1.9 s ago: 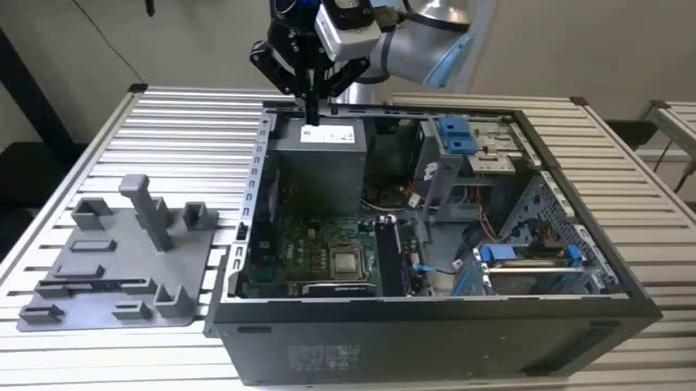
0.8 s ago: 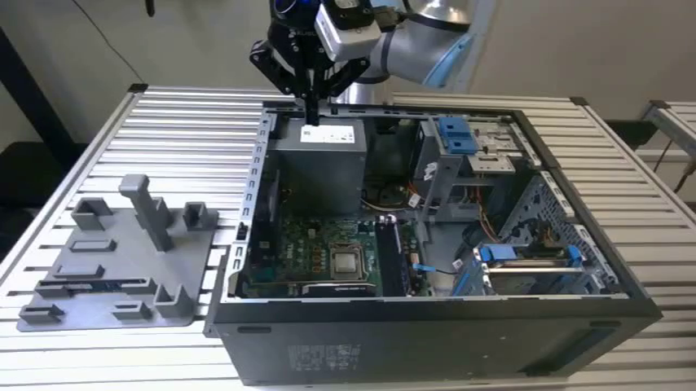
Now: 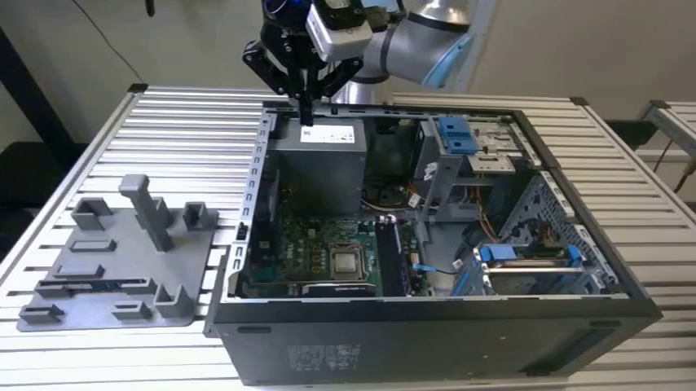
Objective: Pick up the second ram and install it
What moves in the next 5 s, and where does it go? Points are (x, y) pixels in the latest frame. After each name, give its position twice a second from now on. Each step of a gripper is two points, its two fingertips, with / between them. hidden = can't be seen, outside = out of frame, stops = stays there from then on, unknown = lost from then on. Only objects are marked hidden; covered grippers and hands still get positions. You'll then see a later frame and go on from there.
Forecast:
gripper: (307, 121)/(306, 121) (301, 121)/(300, 121) (293, 121)/(292, 121) (283, 121)/(282, 121) (275, 121)/(275, 121) (267, 121)/(266, 121) (256, 121)/(255, 121) (245, 121)/(244, 121) (231, 121)/(231, 121) (220, 121)/(219, 121) (214, 121)/(213, 121)

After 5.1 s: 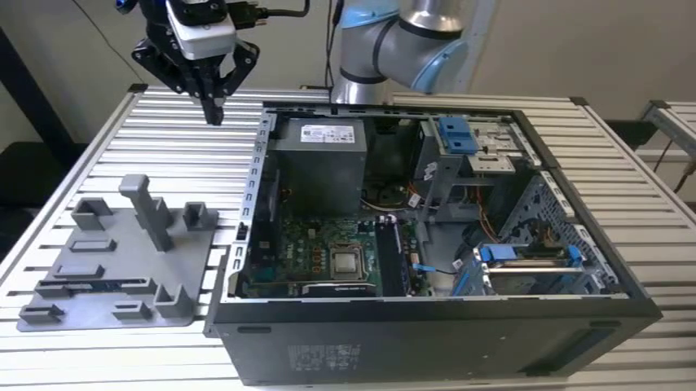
gripper: (213, 121)/(212, 121) (206, 121)/(205, 121) (200, 121)/(200, 121) (194, 122)/(193, 121) (184, 122)/(183, 122) (171, 122)/(170, 122) (159, 123)/(159, 123) (147, 124)/(147, 124) (135, 125)/(134, 125) (122, 126)/(122, 126) (110, 127)/(110, 127)

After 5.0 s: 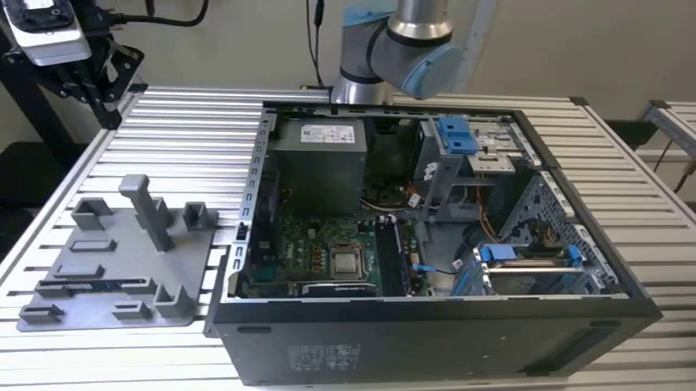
gripper: (110, 127)/(110, 127) (98, 129)/(98, 129) (87, 129)/(87, 129) (75, 130)/(74, 130) (73, 130)/(73, 130) (70, 134)/(69, 134) (64, 142)/(63, 142) (57, 151)/(56, 151) (50, 159)/(50, 159) (44, 167)/(44, 167) (38, 176)/(37, 176)

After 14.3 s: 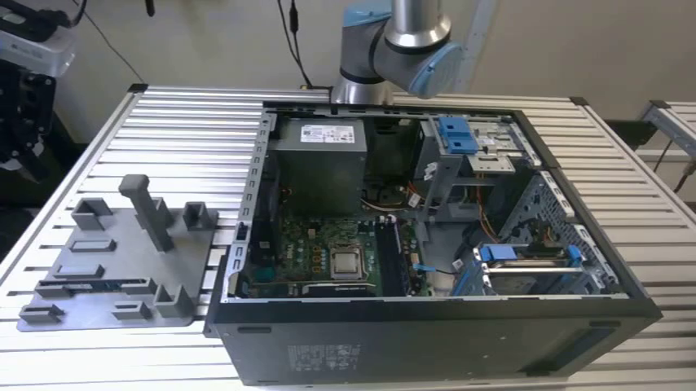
gripper: (37, 182)/(37, 182) (38, 183)/(37, 183) (38, 184)/(38, 184) (38, 184)/(38, 185) (39, 185)/(38, 185) (39, 185)/(39, 186) (39, 186)/(39, 186) (39, 186)/(39, 187) (43, 180)/(35, 193) (45, 175)/(32, 197) (47, 176)/(33, 199)

